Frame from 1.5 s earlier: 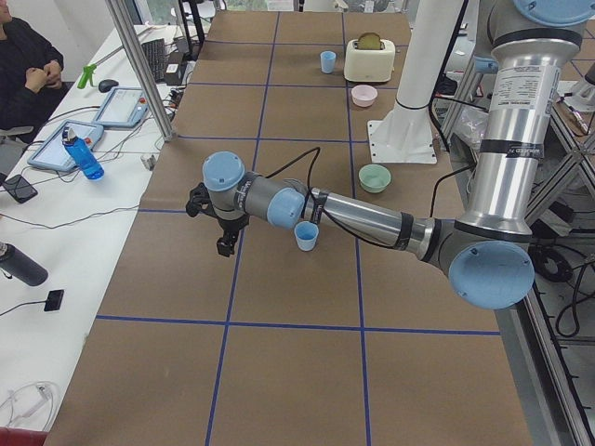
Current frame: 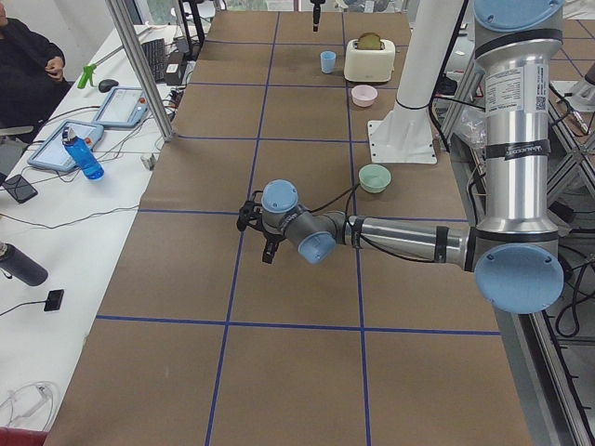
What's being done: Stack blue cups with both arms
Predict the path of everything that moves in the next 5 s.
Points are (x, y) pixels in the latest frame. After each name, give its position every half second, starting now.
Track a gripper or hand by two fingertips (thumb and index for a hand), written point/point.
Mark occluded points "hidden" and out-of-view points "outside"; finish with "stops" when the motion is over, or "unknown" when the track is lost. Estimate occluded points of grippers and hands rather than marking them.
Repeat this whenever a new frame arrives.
light blue cup: hidden hidden hidden (306, 238) (306, 238) (306, 238) (305, 233) (304, 225) (302, 212) (299, 195) (296, 177)
human hand on the left: outside outside outside (64, 79)/(72, 84) (63, 85)/(71, 88) (24, 49)/(27, 45) (22, 44)/(25, 41) (50, 65)/(57, 68) (61, 74)/(70, 79) outside outside
human hand on the right: (50, 63)/(46, 69) (54, 67)/(54, 73) (57, 71)/(62, 76) (60, 74)/(69, 79) (62, 75)/(72, 81) (62, 75)/(71, 81) (61, 74)/(71, 80) (61, 73)/(71, 79) (62, 72)/(73, 79) (54, 61)/(61, 65) (38, 42)/(38, 41)
robot's left gripper: (276, 256)/(284, 231) (290, 254)/(298, 230) (296, 257)/(303, 233) (298, 257)/(306, 234) (299, 257)/(307, 235) (300, 252)/(303, 242) (301, 246)/(301, 245) (304, 237)/(304, 236) (300, 216)/(300, 215) (298, 211)/(299, 211) (293, 200)/(293, 200)
robot's right gripper: (315, 33)/(315, 27) (315, 34)/(315, 28) (315, 34)/(316, 28) (315, 35)/(315, 29) (314, 35)/(315, 29) (314, 35)/(315, 29) (314, 36)/(315, 30) (314, 36)/(314, 30) (315, 43)/(315, 36) (319, 46)/(317, 39) (320, 47)/(318, 41)

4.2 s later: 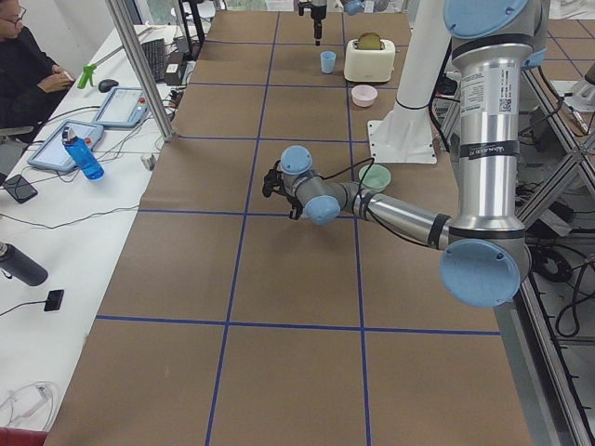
light blue cup: (300, 206) (298, 188) (296, 169) (295, 153) (301, 143) (306, 133) (308, 130) (307, 128) (306, 126) (303, 126) (300, 127)
light blue cup: (327, 62) (327, 62) (327, 62) (327, 62) (327, 62) (327, 62) (327, 62) (320, 60) (312, 59) (298, 53) (282, 46)
human hand on the left: (63, 75)/(73, 80) outside outside outside outside (61, 75)/(68, 79) (43, 63)/(49, 67) (44, 69)/(50, 74) (51, 82)/(59, 87) (38, 66)/(46, 72) (22, 45)/(30, 53)
human hand on the right: (63, 72)/(74, 79) (47, 53)/(52, 55) (32, 35)/(29, 31) (25, 27)/(19, 21) (40, 47)/(40, 47) (54, 67)/(62, 72) (51, 62)/(48, 67) (52, 69)/(50, 76) (56, 81)/(58, 93) (55, 85)/(57, 96) (54, 88)/(53, 98)
robot's left gripper: (299, 213)/(299, 212) (298, 211)/(298, 210) (290, 188)/(290, 187) (295, 157)/(295, 157) (304, 140)/(304, 139) (307, 138)/(307, 138) (308, 137)/(308, 137) (309, 134)/(309, 133) (307, 131)/(307, 130) (303, 131)/(303, 130) (301, 132)/(301, 132)
robot's right gripper: (317, 45)/(316, 38) (320, 46)/(318, 40) (321, 48)/(319, 42) (323, 50)/(320, 44) (326, 53)/(322, 46) (327, 56)/(324, 50) (325, 56)/(324, 55) (323, 55)/(323, 55) (311, 54)/(311, 53) (295, 46)/(295, 46) (281, 40)/(281, 40)

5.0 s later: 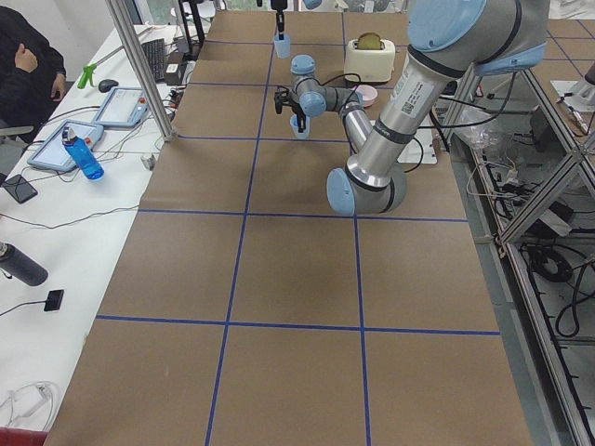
light blue cup: (282, 46) (278, 45) (275, 45) (275, 44) (275, 44) (270, 47) (265, 51) (268, 64) (273, 79) (279, 94) (285, 103)
human hand on the left: (21, 45)/(30, 52) (28, 74)/(35, 80) (34, 101)/(40, 106) (33, 99)/(39, 105) (32, 75)/(44, 79) (40, 77)/(52, 81) (50, 81)/(60, 85) (53, 82)/(62, 87) stops
human hand on the right: (54, 88)/(53, 98) (59, 86)/(61, 96) (63, 84)/(69, 93) (62, 83)/(67, 92) (55, 74)/(65, 82) (56, 74)/(66, 80) stops
robot's left gripper: (301, 132)/(300, 132) (300, 135)/(300, 134) (302, 134)/(302, 134) (302, 134)/(302, 134) (302, 136)/(302, 134) (301, 134)/(301, 122) (279, 135)/(280, 115) (246, 166)/(252, 143) (221, 205)/(232, 181) (213, 220)/(226, 195) (213, 221)/(226, 196)
robot's right gripper: (280, 40)/(280, 39) (275, 38)/(275, 38) (274, 38)/(274, 37) (274, 37)/(274, 37) (274, 37)/(274, 37) (273, 37)/(273, 36) (264, 41)/(264, 41) (263, 57)/(263, 56) (268, 73)/(269, 72) (279, 88)/(279, 88) (288, 98)/(288, 98)

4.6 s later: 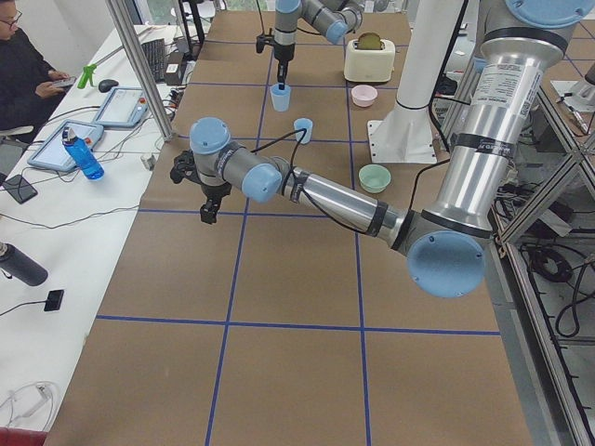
light blue cup: (280, 98) (287, 104) (293, 111) (297, 111) (300, 111) (302, 112) (303, 113) (304, 114) (304, 115) (304, 117) (303, 124)
robot's right gripper: (282, 91)/(282, 90) (289, 100)/(289, 99) (293, 102)/(293, 102) (296, 104)/(296, 104) (300, 103)/(300, 103) stops

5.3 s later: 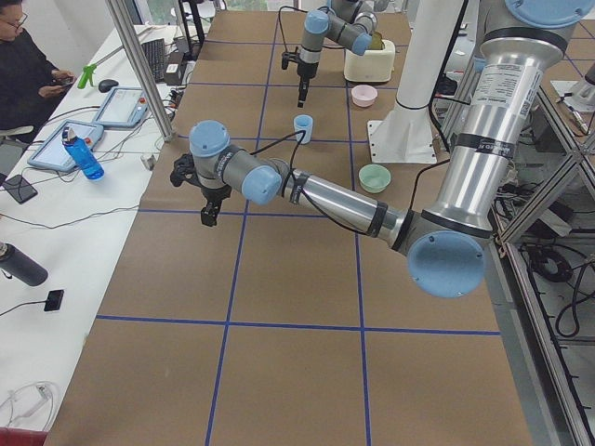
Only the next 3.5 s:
human hand on the left: (57, 86)/(66, 89) (58, 88)/(67, 90) (57, 89)/(67, 91) (42, 90)/(51, 95) (26, 90)/(36, 98) (28, 87)/(37, 96) (58, 78)/(66, 86) (88, 69)/(94, 76)
human hand on the right: (60, 76)/(72, 80) (62, 77)/(73, 80) (63, 77)/(75, 80) (65, 77)/(76, 78) (68, 78)/(78, 77) (69, 74)/(79, 74) (70, 62)/(77, 67) (72, 51)/(76, 61)
robot's left gripper: (213, 223)/(226, 198) (214, 224)/(227, 199) (217, 235)/(230, 209) (226, 257)/(237, 227) (231, 275)/(243, 244) (231, 284)/(243, 252) (232, 287)/(244, 255) (238, 301)/(249, 268)
robot's right gripper: (295, 102)/(296, 94) (270, 62)/(271, 53) (265, 31)/(264, 21) (272, 11)/(270, 2) (275, 8)/outside (268, 14)/(266, 5) (265, 16)/(263, 7) (265, 18)/(263, 9)

